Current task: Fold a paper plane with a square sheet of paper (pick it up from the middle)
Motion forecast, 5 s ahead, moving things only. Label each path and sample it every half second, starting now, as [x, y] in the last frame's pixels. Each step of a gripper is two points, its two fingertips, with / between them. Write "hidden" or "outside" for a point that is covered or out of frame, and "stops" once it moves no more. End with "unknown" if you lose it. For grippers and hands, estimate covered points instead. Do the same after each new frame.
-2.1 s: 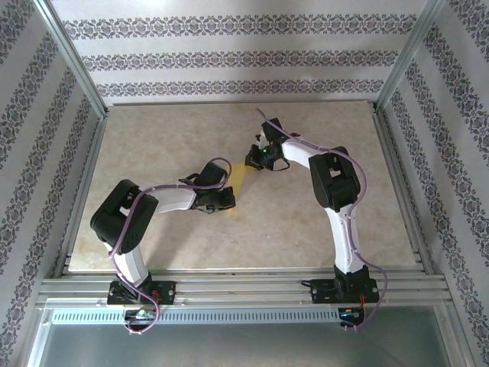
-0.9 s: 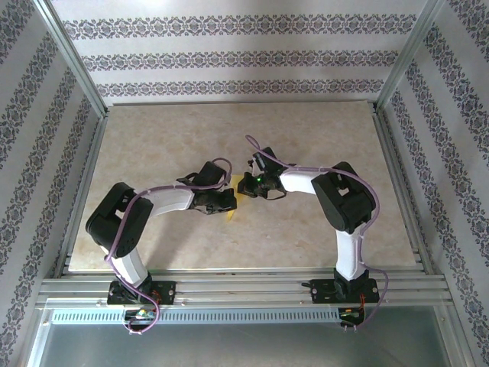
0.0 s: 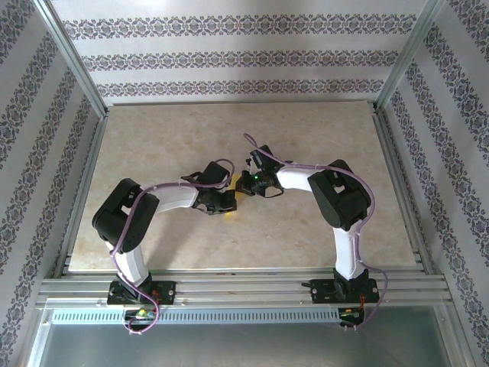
yellow paper plane: [236, 190] [236, 190] [236, 190] [236, 190] [236, 190] [234, 188] [219, 180] [224, 190] stops
robot's left gripper: [234, 210]/[235, 209] [221, 227]/[223, 227] [184, 198]/[200, 190] [164, 196]/[186, 185] [164, 196]/[186, 185] [167, 197]/[188, 186] [178, 190]/[195, 178] [210, 193]/[220, 185] [216, 190]/[226, 182] [215, 194]/[228, 187] [222, 194]/[233, 190]
robot's right gripper: [237, 191]/[237, 191] [237, 191]/[238, 191] [240, 173]/[249, 177] [226, 181]/[242, 181] [235, 188]/[246, 188] [249, 189]/[249, 190] [228, 176]/[228, 176] [230, 186]/[231, 186] [231, 185]/[231, 185] [236, 188]/[236, 188] [236, 188]/[236, 188]

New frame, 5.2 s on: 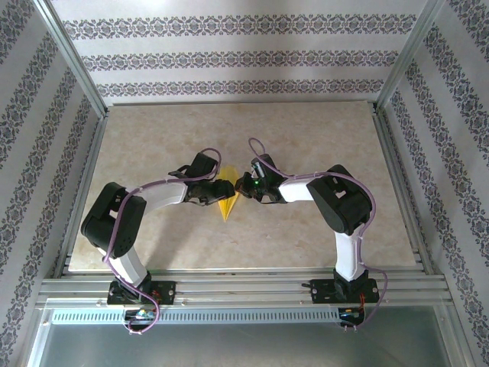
yellow paper plane: [226, 190] [227, 191] [227, 190] [224, 191] [222, 192] [224, 183] [232, 162] [240, 156] stops
robot's left gripper: [221, 198]/[232, 195] [223, 200]/[233, 199] [223, 200]/[229, 200] [221, 198]/[222, 198] [218, 199]/[222, 199] [220, 199]/[221, 199] [233, 165]/[234, 165] [236, 166]/[239, 166] [233, 167]/[240, 167] [213, 146]/[233, 144] [124, 184]/[152, 174]
robot's right gripper: [236, 188]/[236, 188] [235, 189]/[235, 189] [235, 188]/[236, 189] [251, 175]/[256, 179] [261, 175]/[266, 179] [261, 176]/[266, 179] [277, 161]/[295, 169] [291, 165]/[312, 172] [291, 168]/[312, 175] [301, 149]/[327, 156] [321, 163]/[349, 167]

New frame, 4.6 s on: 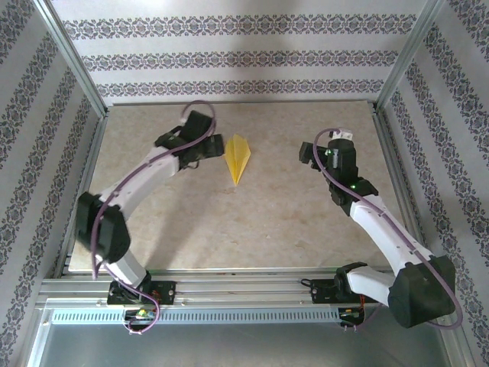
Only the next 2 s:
robot's left gripper: [192, 149]/[217, 145] [120, 184]/[148, 174] [141, 174]/[168, 173] stops
robot's right gripper: [308, 145]/[336, 152] [320, 165]/[348, 168] [319, 167]/[345, 168] stops

